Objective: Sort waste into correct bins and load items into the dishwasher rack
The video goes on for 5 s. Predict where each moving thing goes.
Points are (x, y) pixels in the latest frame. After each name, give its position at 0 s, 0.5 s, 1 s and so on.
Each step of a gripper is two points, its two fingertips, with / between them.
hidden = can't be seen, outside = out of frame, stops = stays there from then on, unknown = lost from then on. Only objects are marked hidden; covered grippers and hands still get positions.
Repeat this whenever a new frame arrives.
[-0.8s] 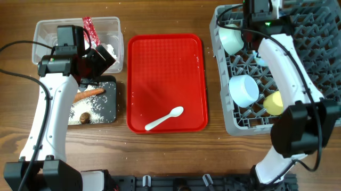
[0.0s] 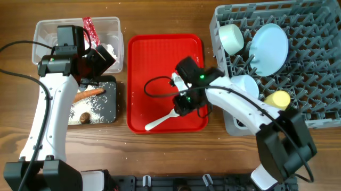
white plastic spoon: (165, 118) (163, 116) (160, 116) (156, 118) (200, 93) (293, 77) (277, 85) (262, 92) stops
robot's right gripper: (176, 111)/(186, 106) (172, 109)/(179, 106) (174, 100)/(180, 97) (169, 113)/(173, 110) (186, 102)/(186, 102) (317, 80)/(318, 80) (303, 76)/(317, 86) (266, 82)/(293, 95) (261, 86)/(288, 91) (251, 95)/(276, 98) (251, 95)/(276, 98)

